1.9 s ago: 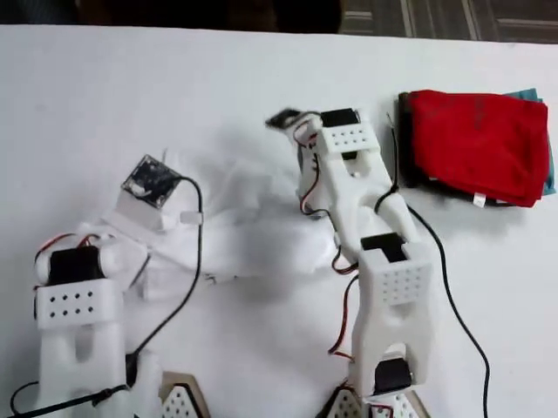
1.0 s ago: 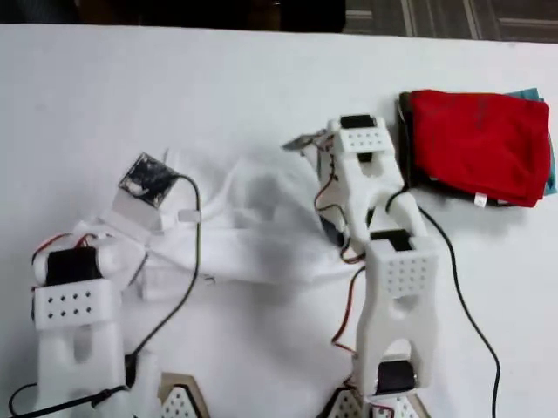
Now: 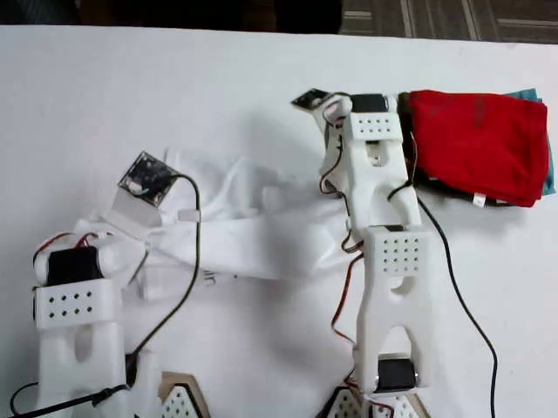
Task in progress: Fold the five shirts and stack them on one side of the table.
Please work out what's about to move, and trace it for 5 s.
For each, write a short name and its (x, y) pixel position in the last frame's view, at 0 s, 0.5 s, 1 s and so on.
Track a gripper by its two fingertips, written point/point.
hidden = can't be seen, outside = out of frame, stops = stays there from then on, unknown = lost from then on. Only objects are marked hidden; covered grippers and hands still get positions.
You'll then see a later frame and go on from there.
white T-shirt with cartoon face print: (231, 223) (231, 222) (231, 222) (231, 222) (232, 218) (235, 212) (242, 194) (253, 169) (261, 162) (263, 181) (264, 197)
left gripper: (144, 226)/(151, 231) (144, 226)/(151, 231) (144, 226)/(151, 231) (144, 226)/(151, 231) (140, 222)/(147, 226) (134, 214)/(142, 218) (120, 184)/(129, 189) (101, 140)/(111, 144) (78, 119)/(90, 124) (71, 123)/(83, 127) (70, 121)/(82, 126)
right gripper: (340, 197)/(348, 193) (328, 192)/(351, 184) (317, 185)/(346, 175) (313, 197)/(331, 190) (326, 181)/(335, 177) (345, 137)/(354, 134) (381, 101)/(393, 99) (428, 71)/(444, 71) (473, 66)/(498, 68) (486, 68)/(513, 70) (490, 57)/(516, 60)

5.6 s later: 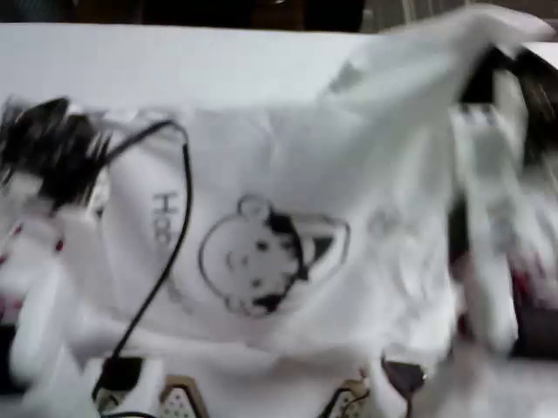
white T-shirt with cartoon face print: (266, 218) (262, 204) (259, 190) (257, 185) (260, 210) (266, 274) (244, 231) (218, 205) (216, 214) (215, 223) (213, 231)
left gripper: (68, 119)/(80, 124) (98, 116)/(108, 120) (128, 113)/(136, 116) (115, 114)/(123, 117) (76, 146)/(86, 153) (44, 199)/(53, 213) (85, 133)/(94, 137) (98, 79)/(106, 82) (105, 109)/(113, 112) (112, 140)/(119, 143) (115, 167)/(121, 171)
right gripper: (495, 45)/(520, 48) (451, 63)/(469, 65) (407, 82)/(419, 81) (407, 83)/(420, 83) (443, 133)/(462, 132) (482, 257)/(505, 247) (405, 103)/(421, 100) (384, 57)/(412, 54) (340, 91)/(361, 88) (296, 126)/(310, 122) (262, 155)/(270, 152)

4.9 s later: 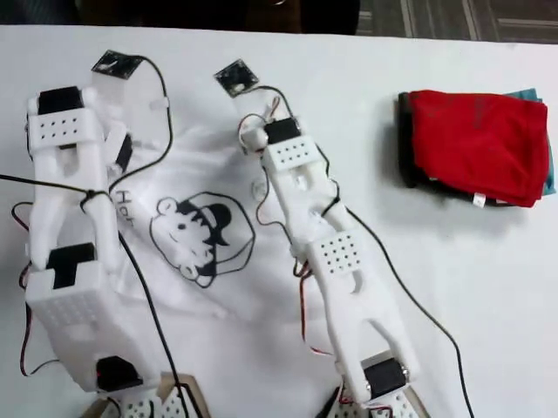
white T-shirt with cartoon face print: (214, 231) (209, 232) (214, 239) (222, 253) (224, 265) (225, 269) stops
left gripper: (118, 164)/(124, 167) (102, 182)/(108, 185) (107, 228)/(113, 232) (103, 229)/(109, 233) (111, 254)/(117, 259) (111, 254)/(117, 259) (111, 253)/(117, 257) stops
right gripper: (262, 153)/(269, 150) (265, 163)/(273, 159) (272, 133)/(280, 130) (292, 163)/(301, 160) (307, 242)/(318, 237) (315, 258)/(340, 246) (309, 218)/(348, 203) (303, 219)/(336, 207) (301, 217)/(330, 207) (304, 215)/(324, 208) (306, 217)/(314, 214)

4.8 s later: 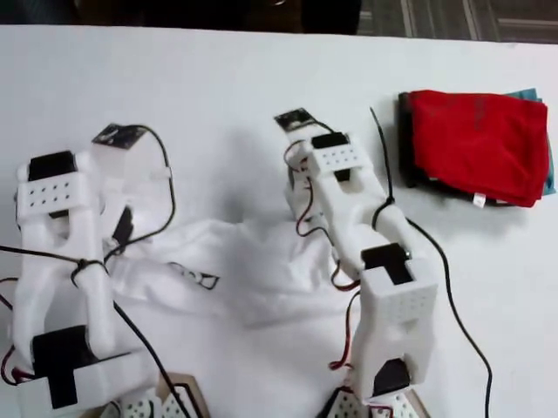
white T-shirt with cartoon face print: (227, 270) (227, 270) (227, 264) (226, 255) (224, 237) (224, 233) (230, 261) (230, 259) (221, 207) (220, 192) (228, 211)
left gripper: (111, 249)/(117, 253) (111, 249)/(117, 253) (111, 249)/(117, 253) (106, 239)/(113, 244) (83, 190)/(92, 194) (66, 169)/(77, 172) (65, 192)/(77, 196) (75, 172)/(86, 176) (88, 99)/(97, 102) (101, 88)/(109, 91) (128, 145)/(134, 149)
right gripper: (306, 219)/(315, 215) (306, 216)/(314, 212) (307, 193)/(316, 190) (313, 163)/(322, 160) (334, 123)/(346, 121) (365, 120)/(383, 121) (397, 162)/(416, 163) (382, 138)/(397, 137) (334, 51)/(347, 49) (323, 36)/(334, 34) (330, 116)/(340, 113)

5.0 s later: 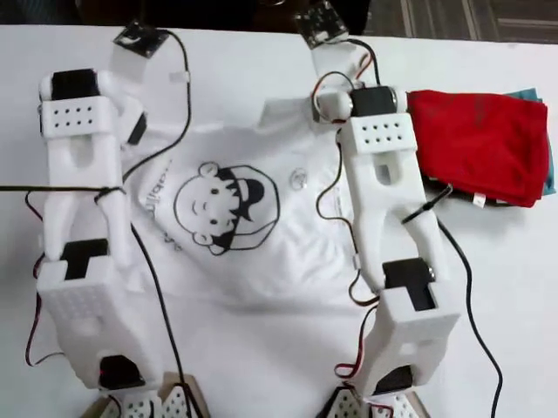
white T-shirt with cartoon face print: (228, 211) (229, 226) (230, 238) (231, 251) (231, 257) (228, 257) (227, 251) (227, 222) stops
left gripper: (128, 145)/(134, 149) (120, 165)/(126, 169) (113, 207)/(128, 215) (106, 249)/(129, 262) (98, 240)/(124, 254) (100, 221)/(127, 234) (125, 215)/(132, 219) (128, 169)/(134, 172) (111, 184)/(128, 192) (109, 186)/(126, 194) (122, 168)/(129, 172)
right gripper: (330, 116)/(340, 113) (333, 145)/(343, 143) (338, 208)/(355, 203) (343, 271)/(367, 263) (340, 268)/(374, 256) (321, 237)/(353, 226) (311, 219)/(320, 215) (318, 190)/(327, 186) (307, 182)/(330, 173) (301, 186)/(333, 174) (304, 218)/(334, 205)

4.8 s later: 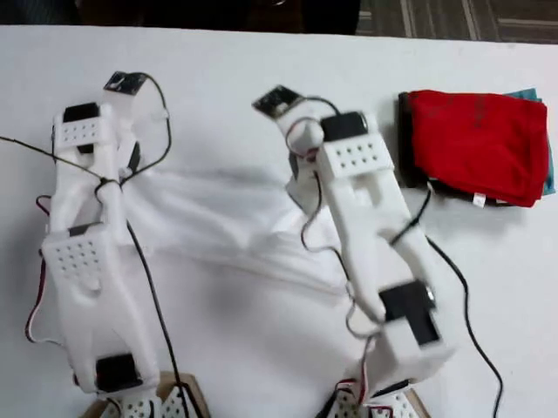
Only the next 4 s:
white T-shirt with cartoon face print: (227, 219) (227, 215) (227, 215) (222, 218) (221, 212) (224, 201) (228, 197) stops
left gripper: (122, 176)/(129, 179) (121, 157)/(128, 160) (110, 172)/(118, 176) (106, 208)/(120, 215) (115, 221)/(122, 225) stops
right gripper: (302, 199)/(333, 187) (307, 246)/(337, 232) (282, 262)/(308, 246) (285, 253)/(294, 248) (297, 213)/(305, 209) (306, 167)/(315, 163) (311, 150)/(329, 145) (287, 145)/(320, 135) (282, 213)/(311, 199)

